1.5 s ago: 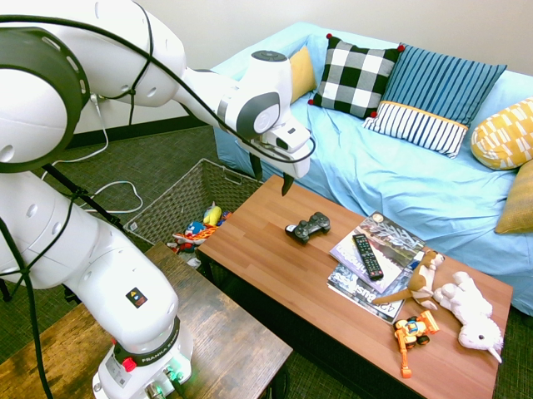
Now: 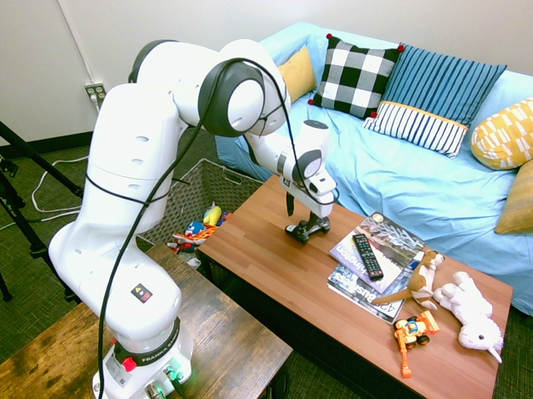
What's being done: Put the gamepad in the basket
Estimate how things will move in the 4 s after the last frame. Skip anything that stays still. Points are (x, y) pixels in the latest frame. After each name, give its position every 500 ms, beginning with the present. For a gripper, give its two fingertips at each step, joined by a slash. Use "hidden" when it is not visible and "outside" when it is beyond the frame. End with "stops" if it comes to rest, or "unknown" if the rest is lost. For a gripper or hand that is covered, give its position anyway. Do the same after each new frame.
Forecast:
black gamepad: (308, 227) (308, 227) (308, 227) (308, 226) (306, 220) (280, 190) (222, 177) (204, 185) (200, 198)
gripper: (308, 230)/(292, 216) (314, 234)/(300, 220) (317, 235)/(303, 221) (316, 235)/(306, 224) (317, 230)/(308, 220) (288, 192)/(277, 184) (223, 171)/(211, 167) (215, 188)/(204, 185) (207, 201)/(197, 197)

